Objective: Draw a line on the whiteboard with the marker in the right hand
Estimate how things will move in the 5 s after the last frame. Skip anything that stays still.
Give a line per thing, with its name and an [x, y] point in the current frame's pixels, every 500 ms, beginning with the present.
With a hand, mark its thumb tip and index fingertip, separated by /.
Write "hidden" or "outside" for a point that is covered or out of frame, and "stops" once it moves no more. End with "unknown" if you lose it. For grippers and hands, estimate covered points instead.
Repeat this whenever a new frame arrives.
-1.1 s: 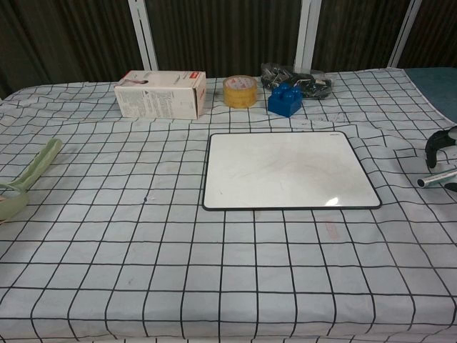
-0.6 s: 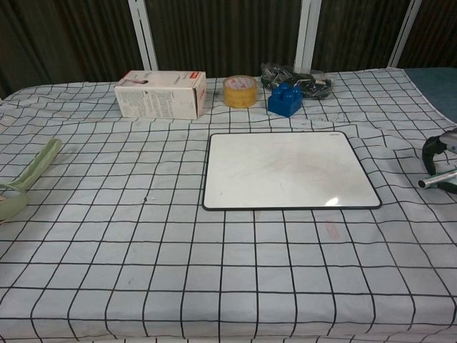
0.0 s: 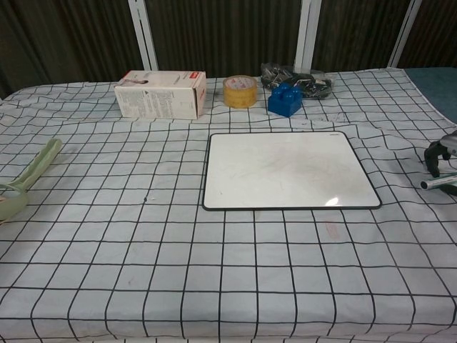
green and white marker: [446, 180] [446, 181] [435, 162] [370, 134] [282, 114] [278, 131] [288, 136] [316, 153] [329, 139] [367, 138] [442, 153]
right robot hand: [441, 187]/[436, 176] [441, 187]/[437, 176] [427, 168]/[424, 154] [364, 133]/[366, 122] [278, 103]/[283, 93] [271, 120]/[277, 111] [281, 126]/[287, 117] [306, 143]/[311, 133] [319, 128]/[325, 119] [357, 132]/[360, 122] [438, 159]/[434, 147]

